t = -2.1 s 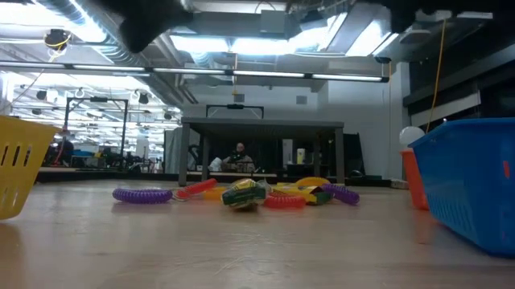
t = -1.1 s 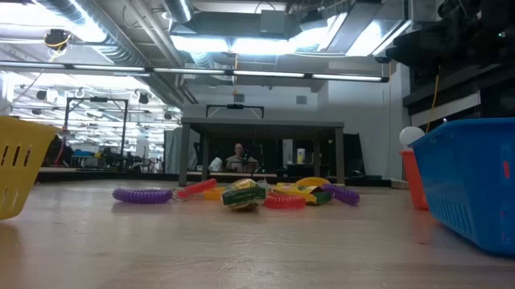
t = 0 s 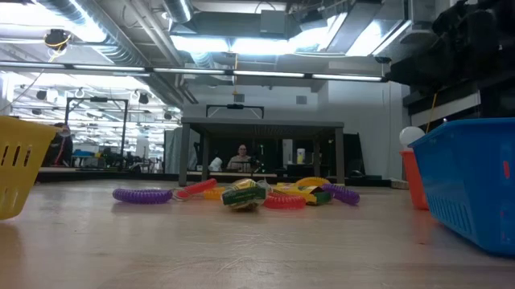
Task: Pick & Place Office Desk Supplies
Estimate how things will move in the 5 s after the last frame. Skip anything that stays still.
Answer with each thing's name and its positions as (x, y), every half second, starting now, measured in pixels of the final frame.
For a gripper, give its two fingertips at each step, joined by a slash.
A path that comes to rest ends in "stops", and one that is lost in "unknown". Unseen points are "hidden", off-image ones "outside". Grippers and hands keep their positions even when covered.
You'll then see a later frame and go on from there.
yellow and green crayon box: (245, 195) (245, 195) (245, 195) (245, 195) (245, 195) (245, 195) (245, 195) (245, 195) (243, 196) (247, 199) (267, 187)
red coil keychain: (283, 201) (283, 201) (283, 201) (283, 201) (283, 201) (283, 201) (283, 201) (283, 201) (282, 201) (286, 202) (300, 197)
robot's left gripper: outside outside (128, 57)/(114, 49) (191, 99)/(185, 93) (221, 101)/(219, 96) (227, 122)/(222, 119) (237, 120)/(227, 121) (238, 123)/(220, 136) (259, 180)/(235, 190) (246, 208)/(216, 215) (252, 196)/(243, 198)
robot's right gripper: (389, 70)/(385, 78) (389, 69)/(385, 78) (386, 56)/(383, 69) (372, 91)/(374, 98) (344, 104)/(348, 106) (322, 107)/(326, 108) (319, 102)/(323, 104) (319, 101)/(323, 104) (320, 101)/(324, 105) (324, 103)/(326, 106) (311, 79)/(314, 85)

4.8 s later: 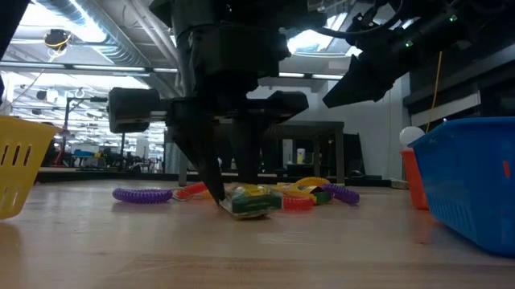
yellow and green crayon box: (250, 201) (292, 166) (334, 130) (377, 94) (324, 157) (283, 207) (287, 206) (288, 199) (318, 160) (386, 108) (451, 70)
red coil keychain: (290, 202) (315, 188) (341, 173) (366, 159) hidden hidden hidden hidden (290, 204) stops
robot's left gripper: (248, 205)/(225, 211) (286, 165)/(277, 168) (383, 89)/(379, 90) (364, 108)/(360, 110) (283, 168)/(268, 165) (296, 178)/(278, 178) (332, 164)/(317, 168) (320, 211)/(300, 216) (348, 177)/(345, 177) (422, 64)/(420, 61) (498, 47)/(502, 41)
robot's right gripper: (323, 102)/(326, 106) (304, 36)/(309, 44) outside outside outside outside outside stops

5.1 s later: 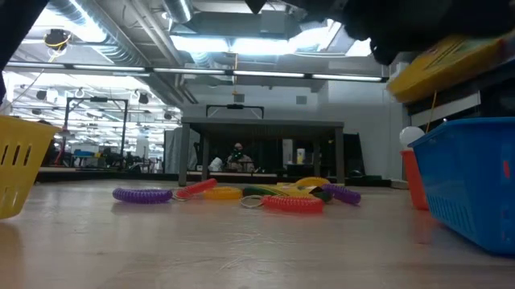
yellow and green crayon box: (460, 66) (491, 122) (491, 163) (492, 186) (492, 210) (492, 219) stops
yellow and green crayon box: (285, 194) (285, 194) (285, 194) (285, 194) (285, 194) (283, 194) (281, 193) (278, 193) (278, 193) (277, 185) (272, 165)
robot's left gripper: outside outside outside outside (383, 86)/(381, 73) (340, 156)/(340, 155) (305, 189)/(302, 194) (276, 165)/(263, 169) (280, 187)/(264, 197) (277, 199)/(271, 203) (268, 167)/(267, 168)
robot's right gripper: outside outside outside outside outside outside/(444, 9) (461, 13)/(439, 31) (464, 4)/(441, 24) outside/(448, 11) stops

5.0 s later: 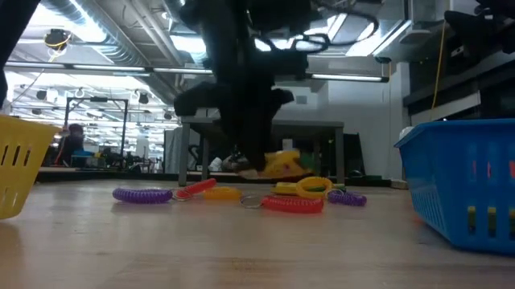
yellow and green crayon box: (272, 165) (341, 130) (410, 96) (480, 62) (492, 92) (487, 181) (489, 210) stops
yellow coil keychain: (315, 187) (315, 187) (315, 187) (315, 187) (315, 187) (315, 187) (315, 187) (315, 187) (308, 188) (303, 189) (304, 191)
robot's left gripper: (268, 167)/(267, 168) (351, 86)/(350, 86) (422, 2)/(423, 0) (464, 80)/(467, 79) (466, 111)/(469, 111) (472, 101)/(498, 92) (349, 134)/(354, 143) (303, 158)/(307, 167) (282, 185)/(278, 192) (292, 184)/(289, 189) (284, 187)/(284, 187)

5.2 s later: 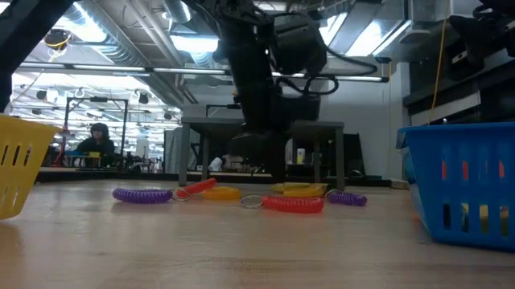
yellow and green crayon box: (300, 188) (300, 188) (300, 188) (300, 188) (302, 185) (314, 132) (327, 78) (382, 24) (449, 54) (471, 64) (486, 131)
robot's left gripper: (284, 181)/(284, 181) (293, 164)/(286, 171) (304, 163)/(290, 177) (299, 182)/(287, 195) (294, 189)/(293, 189) (290, 167)/(289, 168) (294, 98)/(293, 99) (379, 29)/(380, 28) (441, 54)/(443, 53) (468, 59)/(470, 57) (452, 145)/(454, 145)

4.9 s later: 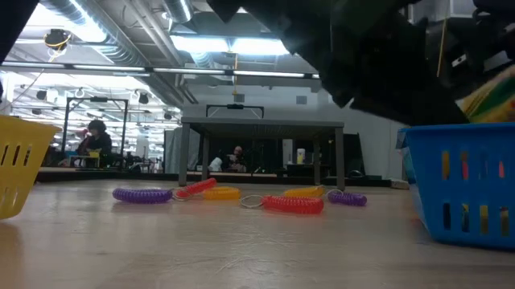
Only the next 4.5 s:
yellow and green crayon box: (488, 122) (479, 166) (479, 170) (479, 174) stops
robot's left gripper: (459, 134)/(462, 134) (459, 141)/(475, 138) (427, 40)/(438, 31) (303, 69)/(301, 60) (240, 77)/(237, 69) (229, 87)/(228, 82) (196, 82)/(194, 80) (197, 85)/(196, 83) stops
robot's right gripper: (478, 1)/(449, 24) (478, 1)/(450, 24) (479, 0)/(450, 24) outside/(449, 3) (398, 14)/(386, 34) (287, 2)/(283, 20) (269, 9)/(265, 24) (269, 80)/(274, 87) (287, 152)/(290, 154) (305, 181)/(309, 180)

